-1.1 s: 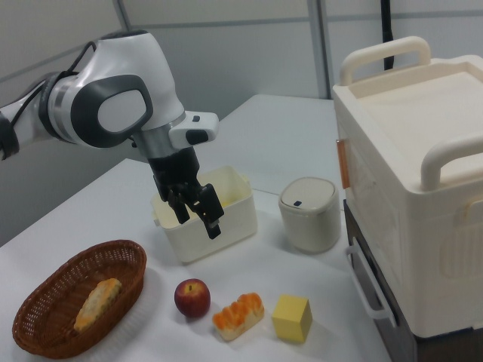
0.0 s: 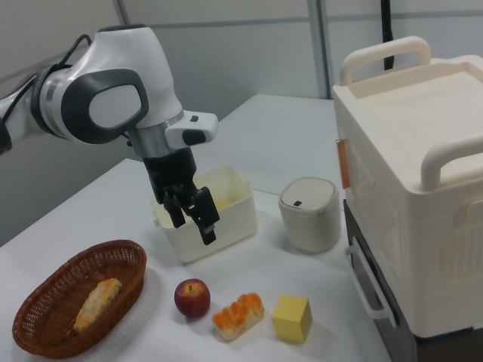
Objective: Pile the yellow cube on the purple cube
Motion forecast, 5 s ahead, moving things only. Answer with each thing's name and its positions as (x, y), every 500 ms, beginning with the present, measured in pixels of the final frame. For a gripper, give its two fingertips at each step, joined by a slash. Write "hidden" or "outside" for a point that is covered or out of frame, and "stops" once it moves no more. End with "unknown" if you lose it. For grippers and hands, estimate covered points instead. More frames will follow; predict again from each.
gripper: (210, 241)/(183, 226) (229, 252)/(199, 237) (268, 286)/(234, 272) (287, 326)/(250, 313) (302, 333)/(263, 323) (310, 322)/(272, 315) (306, 322)/(280, 315) (312, 316)/(288, 309) (335, 355)/(305, 347) outside outside

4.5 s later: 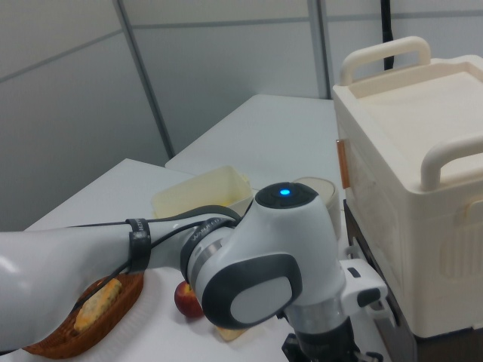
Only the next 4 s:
gripper: outside outside outside outside outside outside (324, 329)/(286, 310) (290, 292)/(258, 274) (251, 252)/(220, 237)

